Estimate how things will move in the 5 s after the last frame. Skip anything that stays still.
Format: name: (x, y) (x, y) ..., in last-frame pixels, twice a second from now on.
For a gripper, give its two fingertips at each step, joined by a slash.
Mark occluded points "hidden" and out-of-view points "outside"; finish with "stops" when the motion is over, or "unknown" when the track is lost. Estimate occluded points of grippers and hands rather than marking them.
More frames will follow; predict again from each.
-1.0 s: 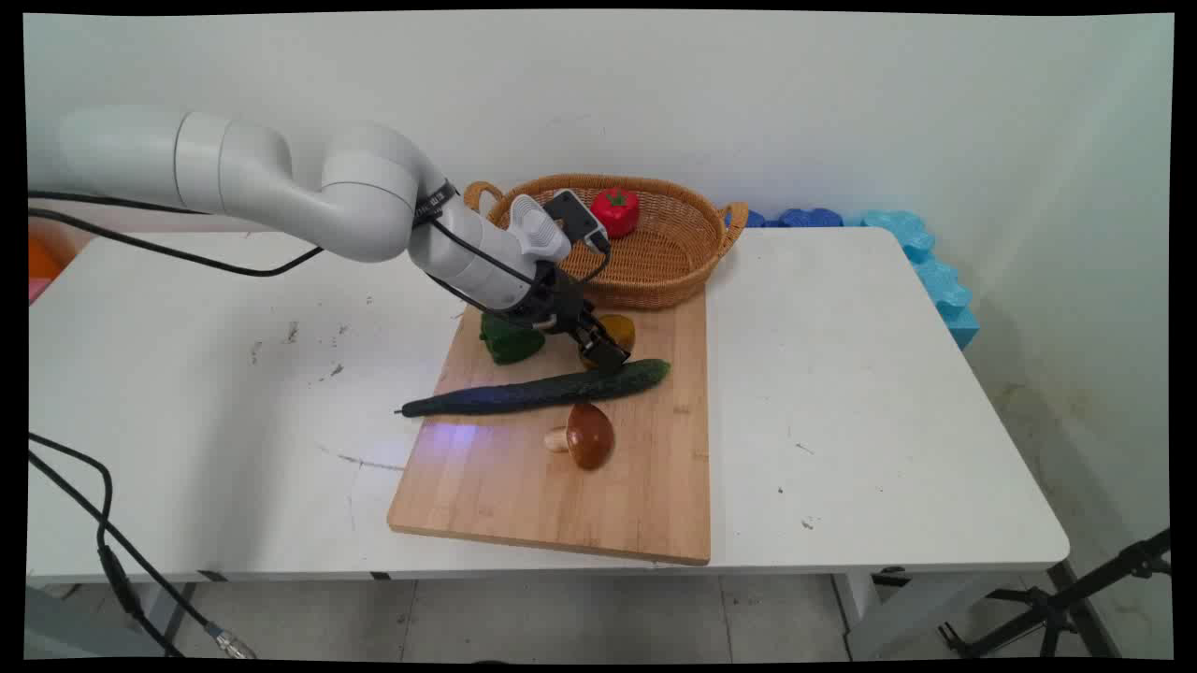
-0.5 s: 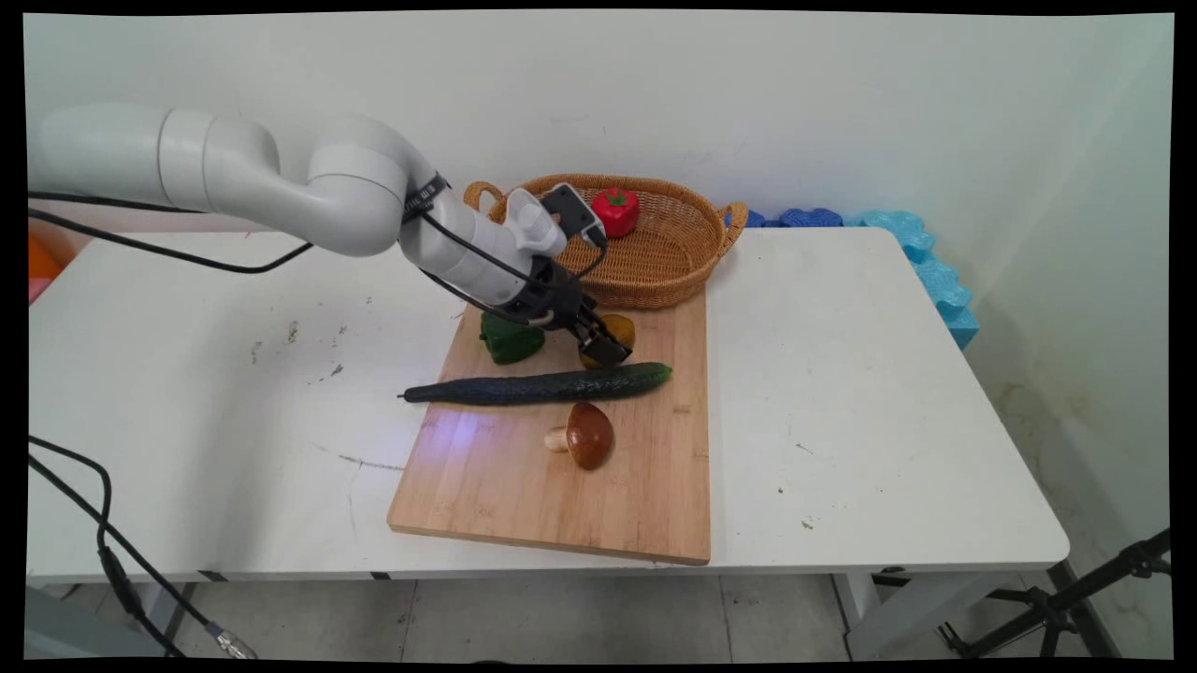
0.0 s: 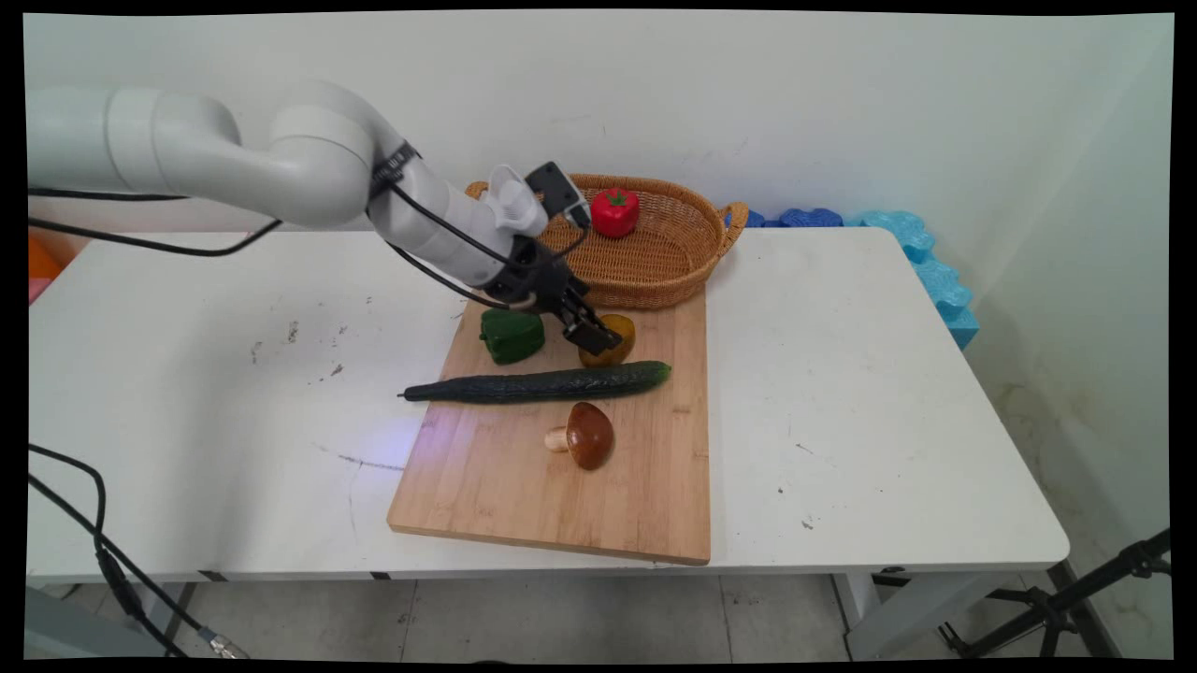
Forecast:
dark green cucumber: (539, 387) (539, 387) (539, 387) (539, 386) (539, 386) (539, 385) (540, 379) (555, 329) (570, 272) (582, 219) (593, 221)
black two-finger gripper: (610, 351)/(595, 305) (568, 362)/(560, 294) (527, 386)/(544, 312) (526, 394)/(545, 331) (530, 400)/(548, 351) (535, 405)/(551, 371) (537, 399)/(552, 365) (553, 346)/(565, 315) (568, 289)/(578, 258) (580, 237)/(590, 206) (589, 238)/(598, 205)

